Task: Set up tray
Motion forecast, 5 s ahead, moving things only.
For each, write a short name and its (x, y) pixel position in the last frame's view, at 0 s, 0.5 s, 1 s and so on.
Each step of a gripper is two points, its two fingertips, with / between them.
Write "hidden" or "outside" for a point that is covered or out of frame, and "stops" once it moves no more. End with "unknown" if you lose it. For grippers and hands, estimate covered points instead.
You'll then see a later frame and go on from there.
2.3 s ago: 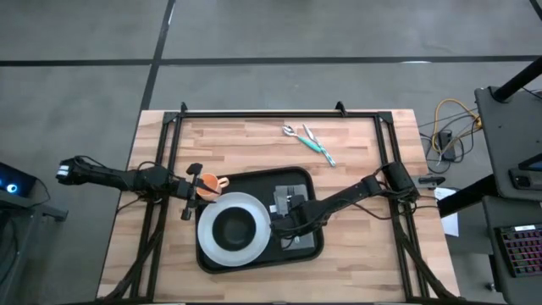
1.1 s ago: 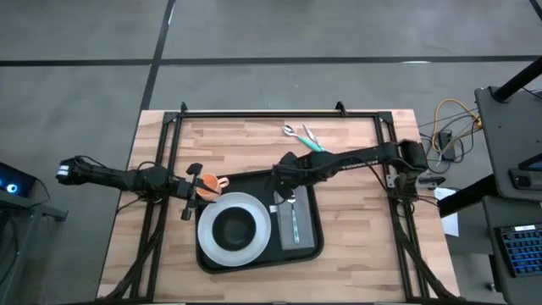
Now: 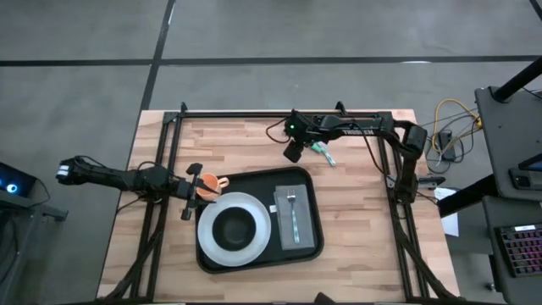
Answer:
spoon with green handle: (302, 139) (302, 139) (302, 139) (302, 139) (302, 139) (302, 139) (302, 139) (302, 139) (300, 140) (298, 138) (290, 137)
robot's right gripper: (291, 144)/(295, 139) (295, 136)/(298, 131) (299, 140)/(302, 135) (302, 142)/(304, 138) (304, 144)/(307, 141) (306, 147)/(309, 144) (310, 146)/(313, 143) (310, 152)/(312, 149) (310, 148)/(312, 146) (308, 146)/(309, 144) (301, 145)/(303, 143)

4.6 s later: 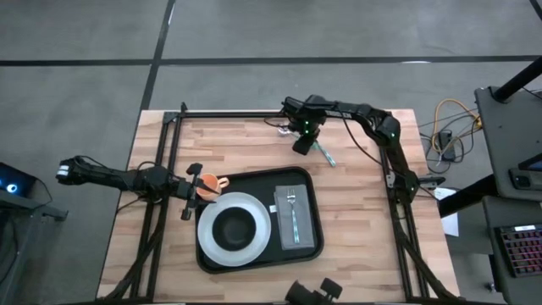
spoon with green handle: (297, 137) (289, 137) (285, 148) (280, 165) (278, 184) (280, 204) (281, 216) (283, 216) stops
robot's right gripper: (307, 145)/(308, 143) (300, 147)/(301, 145) (293, 158)/(295, 157) (287, 175)/(289, 173) (280, 199)/(283, 198) (277, 226)/(280, 225) (280, 232)/(283, 232) (284, 231)/(286, 231) (283, 231)/(288, 231) (281, 231)/(289, 229) (283, 222)/(291, 219)

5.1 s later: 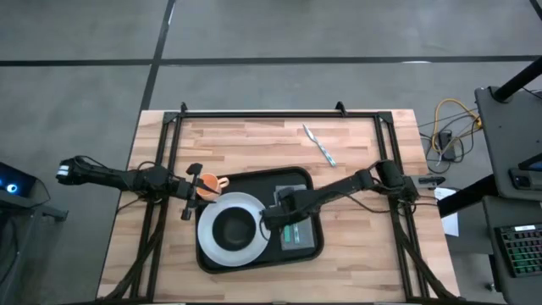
knife with teal patterned handle: (319, 146) (319, 146) (319, 146) (319, 146) (319, 146) (319, 146) (317, 147) (314, 146) (309, 158) (311, 184) (309, 204)
robot's right gripper: (284, 217)/(292, 214) (295, 183)/(302, 179) (316, 157)/(324, 152) (324, 156)/(330, 151) (322, 155)/(327, 152) (323, 161)/(327, 158) (325, 160)/(325, 160) (325, 159)/(326, 158) (317, 172)/(317, 172) (315, 200)/(316, 200) (309, 223)/(310, 223)

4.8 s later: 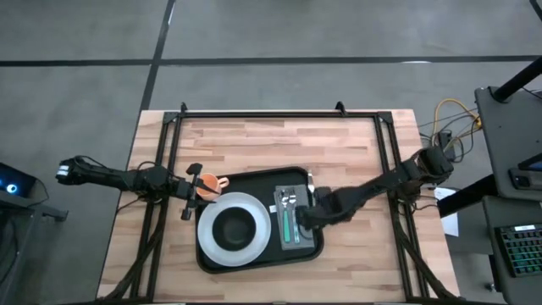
knife with teal patterned handle: (313, 201) (302, 208) (301, 210) stops
robot's right gripper: (314, 216)/(315, 216) (304, 229)/(305, 229) (303, 230)/(304, 230) (301, 231)/(302, 231) (302, 231)/(303, 231) (297, 232)/(305, 231) (297, 231)/(304, 230) (281, 223)/(288, 221) (270, 206)/(274, 200) (273, 197)/(277, 190) (292, 196)/(293, 189)

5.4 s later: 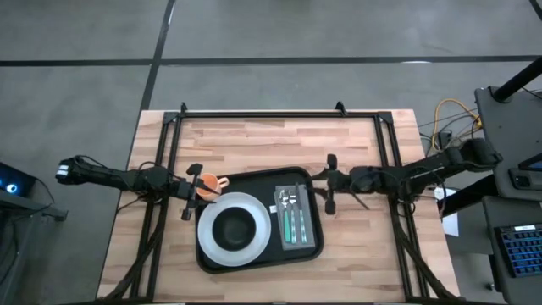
robot's right gripper: (303, 187)/(304, 180) (320, 180)/(319, 173) (335, 178)/(335, 170) (341, 179)/(341, 171) (341, 182)/(341, 175) stops

